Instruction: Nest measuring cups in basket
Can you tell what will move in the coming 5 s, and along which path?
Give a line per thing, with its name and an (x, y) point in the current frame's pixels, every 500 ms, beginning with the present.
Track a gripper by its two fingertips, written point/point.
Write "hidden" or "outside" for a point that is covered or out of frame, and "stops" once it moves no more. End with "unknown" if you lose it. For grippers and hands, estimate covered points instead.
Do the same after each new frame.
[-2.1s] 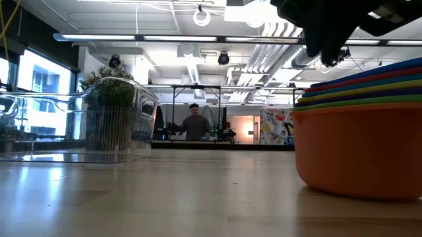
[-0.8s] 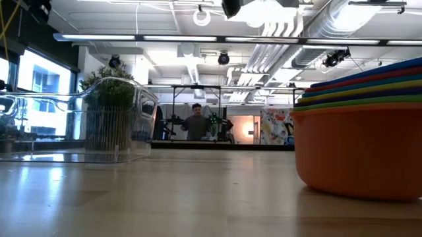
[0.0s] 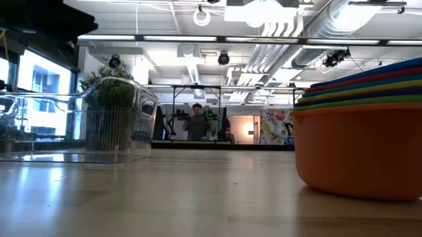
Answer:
robot's left gripper: (97, 26)/(95, 20) (105, 47)/(103, 43) (104, 60)/(102, 56) (104, 68)/(102, 66) (106, 75)/(106, 74) stops

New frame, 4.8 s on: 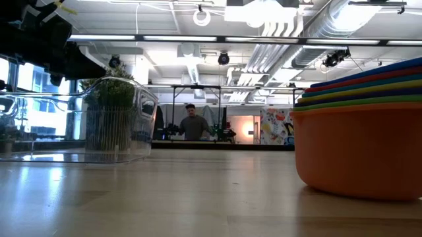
stack of nested colorful measuring cups: (373, 130) (373, 130) (373, 130) (373, 130) (373, 130) (373, 130) (373, 130) (373, 130) (346, 132) (336, 131) (331, 130)
robot's right gripper: outside outside outside outside outside (405, 43)/outside (377, 140)/outside (389, 165)/outside (409, 167)/outside (398, 166)/outside (393, 166)/outside

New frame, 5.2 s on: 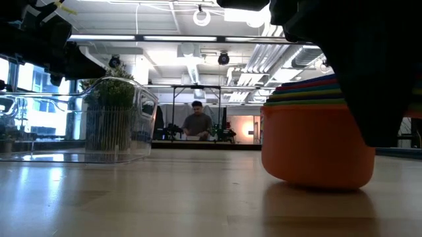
stack of nested colorful measuring cups: (328, 130) (320, 129) (281, 103) (259, 100) (246, 105) (233, 108) (227, 114) (224, 120) (221, 123) (219, 124) (217, 123)
robot's right gripper: (393, 166)/outside (386, 166)/outside (308, 114)/(340, 118) (286, 117)/(315, 120) (272, 119)/(299, 122) (258, 118)/(287, 121) (256, 126)/(286, 129) (245, 133)/(280, 136) (238, 138)/(271, 140) stops

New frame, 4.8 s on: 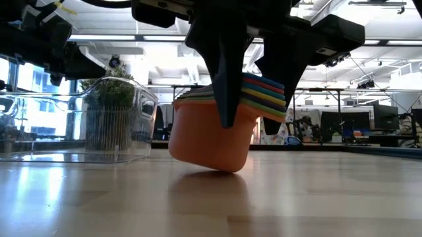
stack of nested colorful measuring cups: (218, 124) (215, 122) (201, 79) (180, 52) (148, 49) (122, 44) (116, 47) (105, 62) (101, 70) (105, 71) (109, 72)
robot's right gripper: (237, 138)/(266, 140) (236, 137)/(265, 140) (211, 98)/(239, 105) (192, 48)/(213, 57) (167, 56)/(184, 64) (134, 51)/(148, 60) (126, 53)/(138, 62) (111, 67)/(125, 77) (103, 87)/(117, 96) (101, 84)/(115, 93) (113, 75)/(126, 84)

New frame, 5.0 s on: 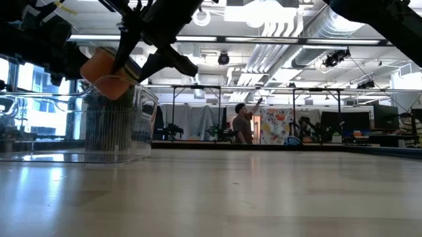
stack of nested colorful measuring cups: (109, 72) (109, 61) (109, 50) (101, 83) (127, 105) (126, 111) (125, 116) (124, 121) (122, 125) (120, 129) (119, 132)
clear plastic basket: (73, 123) (73, 123) (73, 123) (73, 123) (88, 124) (89, 124) (91, 124) (93, 124) stops
robot's right gripper: (113, 75)/(126, 84) (114, 74)/(127, 83) (119, 58)/(131, 67) (107, 88)/(121, 97) (139, 110)/(152, 115) (138, 110)/(151, 114) (140, 119)/(153, 123) (139, 128)/(153, 132) (135, 126)/(154, 132) (132, 116)/(152, 124) (123, 69)/(141, 80)

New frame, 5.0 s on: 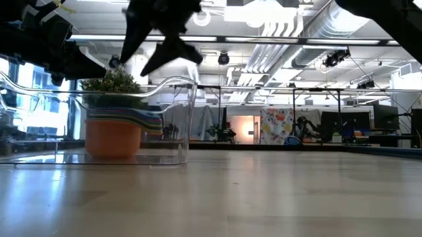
robot's right gripper: (123, 69)/(141, 80) (151, 5)/(161, 15) outside/(220, 10) (282, 32)/(282, 40) (310, 54)/(309, 62) (317, 78)/(316, 85) (317, 82)/(316, 88) stops

